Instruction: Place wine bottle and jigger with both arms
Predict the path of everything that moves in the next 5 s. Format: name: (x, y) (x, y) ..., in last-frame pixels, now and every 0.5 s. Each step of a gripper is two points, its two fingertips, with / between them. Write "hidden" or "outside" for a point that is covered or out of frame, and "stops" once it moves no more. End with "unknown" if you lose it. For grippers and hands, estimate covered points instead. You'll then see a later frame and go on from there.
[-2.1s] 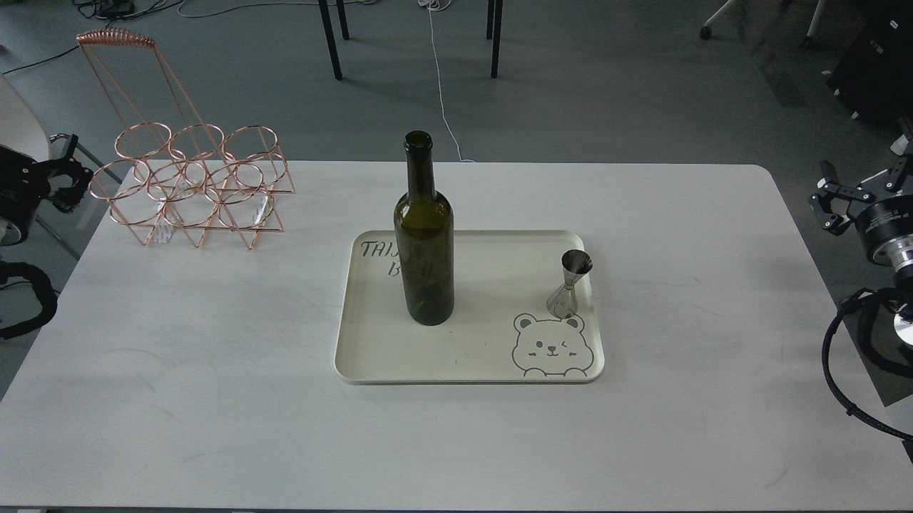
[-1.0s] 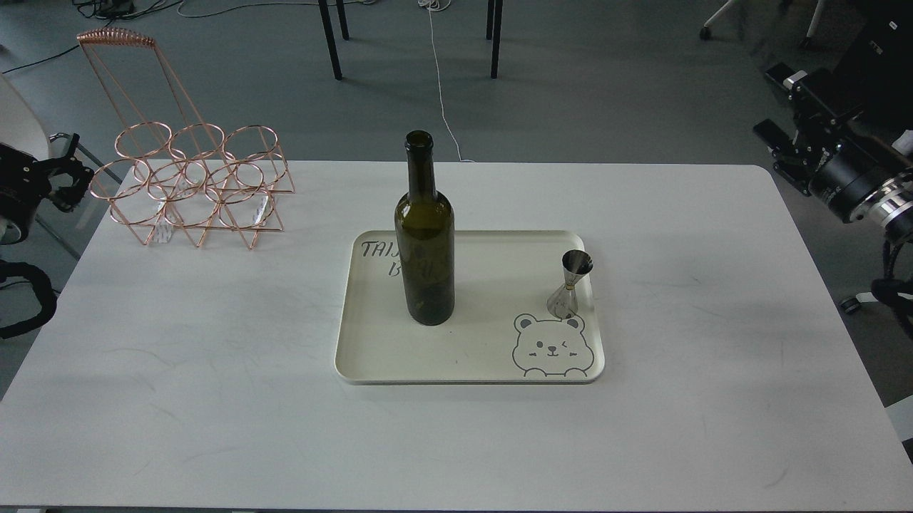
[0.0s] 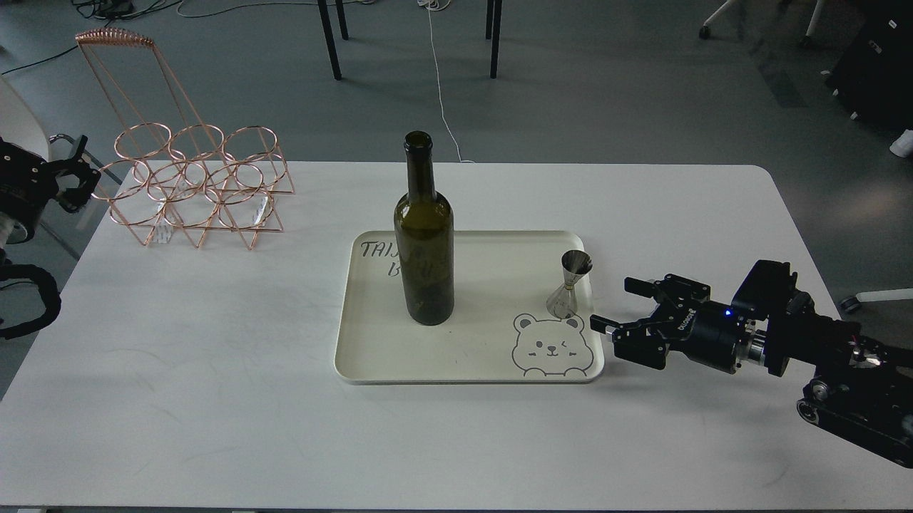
steel jigger: (569, 285) (569, 285) (565, 287) (575, 276) (664, 213) (731, 261) (735, 277) (729, 281) stops
robot's left gripper: outside/(74, 134) outside/(67, 132) outside/(69, 134) outside/(68, 133) outside/(60, 130) outside/(65, 127) outside/(64, 119) outside/(66, 105) outside/(41, 106) outside/(69, 83) (215, 71)/(204, 112)
robot's right gripper: (589, 320)/(619, 287) (549, 304)/(567, 284) (553, 297)/(564, 285) (559, 284)/(561, 281) (658, 213)/(661, 211) (736, 263)/(740, 262) (727, 273)/(739, 271) (716, 283)/(748, 278) (781, 255)/(823, 254) (829, 55)/(858, 82) (839, 12)/(839, 62)

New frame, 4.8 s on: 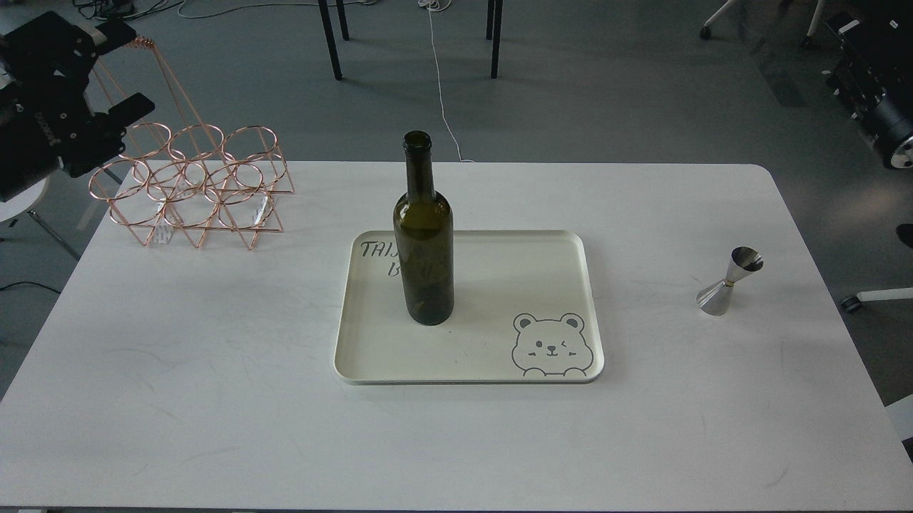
dark green wine bottle: (425, 242) (425, 242) (425, 242) (425, 242) (425, 242) (424, 235) (344, 130) (250, 93) (209, 83) (210, 101) (211, 115)
robot's left gripper: (133, 28)/(150, 95) (357, 197)/(317, 161) (429, 186)/(383, 148) (454, 189)/(408, 152) (448, 175)/(423, 156) (434, 154)/(428, 149) (316, 11)/(310, 8) outside outside outside (199, 23)/(192, 20)
robot's right gripper: (836, 17)/(841, 64) (844, 7)/(838, 59) (856, 2)/(842, 59) outside/(867, 50) outside/(881, 64) outside/(877, 72) outside/(878, 72) outside/(877, 73) outside/(873, 77) stops

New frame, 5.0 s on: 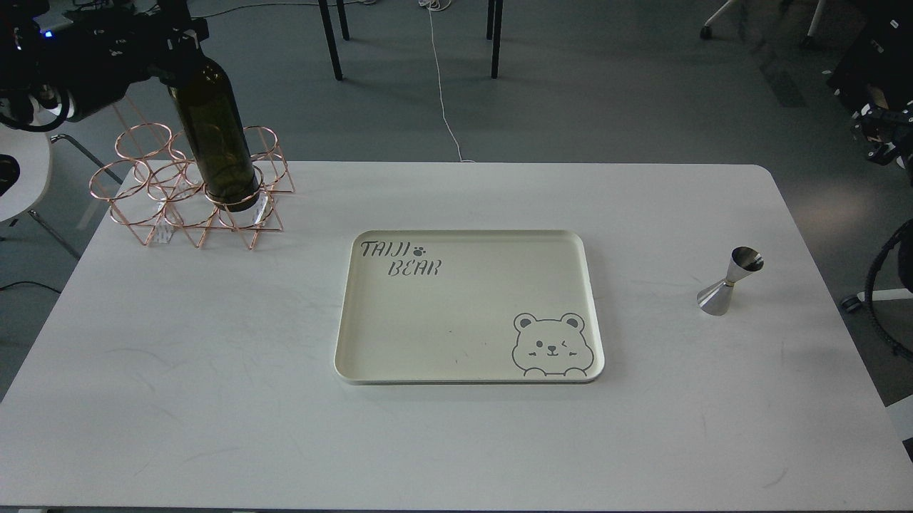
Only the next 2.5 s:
dark green wine bottle: (211, 115) (220, 141) (217, 147) (220, 157) stops
robot's left gripper: (199, 24)/(192, 21) (208, 55)/(198, 52) (208, 68)/(184, 61) (215, 66)/(160, 53) outside outside/(25, 69)
robot's right gripper: outside/(874, 82) outside/(873, 83) outside/(872, 82) outside/(873, 82) outside/(873, 81) outside/(902, 92)

